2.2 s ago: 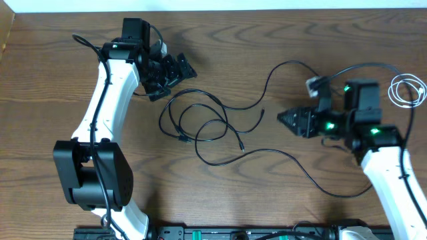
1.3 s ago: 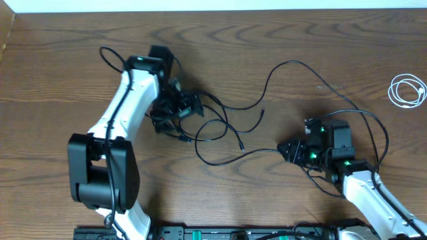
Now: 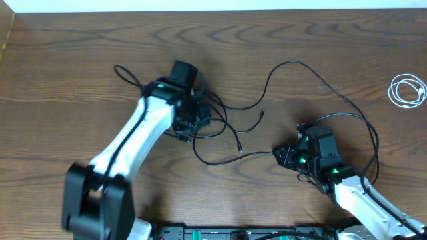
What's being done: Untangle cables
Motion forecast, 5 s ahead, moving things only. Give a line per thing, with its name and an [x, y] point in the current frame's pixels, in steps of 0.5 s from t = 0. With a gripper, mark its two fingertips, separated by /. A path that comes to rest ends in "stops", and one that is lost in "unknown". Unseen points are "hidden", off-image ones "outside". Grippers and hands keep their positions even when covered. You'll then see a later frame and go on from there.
long black cable: [274, 130] [274, 130] [274, 130] [274, 130] [274, 130] [276, 129] [279, 128] [276, 128] [271, 130] [276, 131] [283, 131]
short black cable: [209, 117] [210, 117] [211, 117] [212, 117] [213, 117] [219, 118] [227, 120] [213, 109] [193, 93] [207, 91] [237, 100]
robot's left gripper: [200, 125]/[210, 120] [192, 133]/[212, 121] [192, 139]/[210, 124] [195, 141]/[207, 131] [202, 140]/[213, 132] [201, 137]/[210, 132] [211, 135]/[212, 134] [222, 98]/[223, 97] [183, 47]/[184, 47] [211, 72]/[212, 71] [262, 99]/[263, 99]
robot's right gripper: [274, 151]/[281, 153] [274, 150]/[283, 153] [274, 150]/[283, 153] [275, 150]/[284, 153] [274, 150]/[284, 153] [274, 150]/[284, 153] [273, 150]/[282, 152] [265, 144]/[275, 146] stops

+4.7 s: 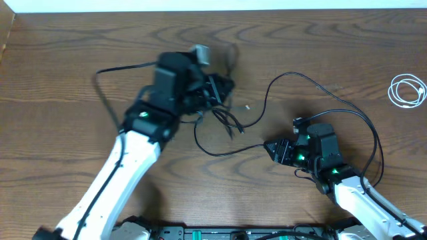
long black cable: [280, 131] [284, 132] [282, 132] [282, 132] [282, 132] [281, 132] [280, 132] [281, 132] [282, 130] [280, 123] [278, 121]
short black cable: [222, 95] [247, 104] [246, 101] [244, 100] [243, 99] [241, 102] [241, 107] [245, 106] [251, 100] [253, 92] [251, 92]
robot's left gripper: [235, 85]/[236, 85] [257, 101]/[264, 101] [252, 102]/[265, 102] [241, 105]/[263, 105] [233, 106]/[259, 106] [210, 108]/[236, 105] [203, 108]/[225, 110] [207, 116]/[225, 120] [213, 115]/[214, 115] [211, 75]/[213, 75] [199, 85]/[200, 85]
robot's right gripper: [265, 144]/[276, 147] [266, 145]/[278, 148] [262, 142]/[275, 145] [256, 129]/[270, 129] [242, 126]/[256, 124] [258, 127]/[259, 127] [260, 126]/[262, 126] [259, 125]/[264, 126] [258, 124]/[264, 125] [252, 120]/[269, 123] [252, 120]/[268, 124]

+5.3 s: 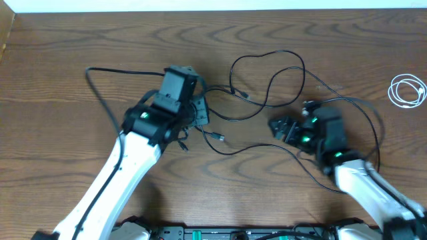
long black cable: [280, 128] [292, 129] [295, 129] [295, 129] [295, 129] [296, 130] [303, 131] [310, 132] [317, 128] [318, 114] [320, 100]
short black cable: [251, 92] [251, 92] [251, 92] [251, 92] [251, 92] [251, 92] [251, 93] [251, 94] [254, 94] [265, 92] [275, 90]
robot's left gripper: [200, 108]/[201, 107] [237, 111]/[238, 111] [232, 96]/[253, 98] [153, 76]/[174, 66] [119, 114]/[143, 92] stops
robot's right gripper: [271, 122]/[289, 130] [282, 124]/[309, 131] [268, 123]/[288, 126] [256, 116]/[278, 120] [238, 103]/[261, 107] [237, 117]/[262, 128] [242, 117]/[264, 128] [270, 126]/[270, 126] [285, 95]/[285, 95] [302, 35]/[302, 35] outside

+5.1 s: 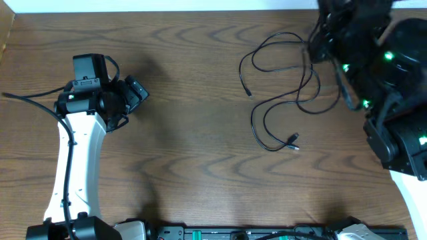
long black cable: [320, 97] [323, 97] [321, 95] [315, 96] [312, 96] [312, 96] [312, 96] [312, 97] [304, 106] [291, 114] [280, 120]
short black cable: [278, 89] [278, 89] [278, 89] [278, 89] [278, 89] [278, 89] [278, 89] [276, 89] [274, 90] [260, 100] [248, 108]
robot's right gripper: outside [323, 56]/[323, 56] [322, 74]/[322, 74] [352, 99]/[352, 99] [323, 91]/[346, 90] [297, 70]/[324, 59] [295, 74]/[319, 60] [297, 80]/[303, 77] [250, 105]/[250, 105] [236, 115]/[236, 115] [232, 106]/[232, 106]

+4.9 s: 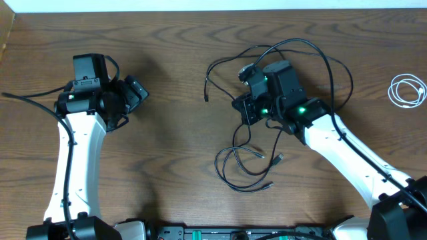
long black cable: [280, 120] [272, 124] [262, 126] [252, 130] stops
robot's right gripper: [233, 103]/[233, 103] [222, 118]/[222, 118] [215, 130]/[215, 130] [190, 167]/[197, 153] [185, 146]/[202, 123] [210, 98]/[234, 87] [235, 69]/[255, 66] [239, 75]/[264, 79] [243, 72]/[270, 81] [245, 73]/[272, 80] [236, 83]/[265, 84]

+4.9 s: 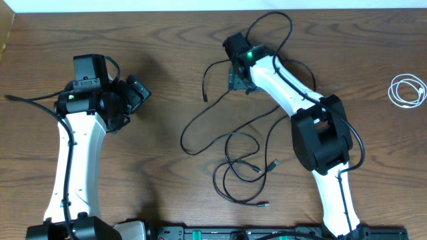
robot's right gripper: [239, 83]/[268, 84] [237, 73]/[257, 81] [249, 68]/[265, 83] [263, 72]/[278, 86] [251, 63]/[269, 80] [247, 58]/[265, 79] [249, 61]/[264, 77] [250, 63]/[265, 79] [251, 76]/[271, 91] [245, 84]/[267, 80] [255, 80]/[265, 62]

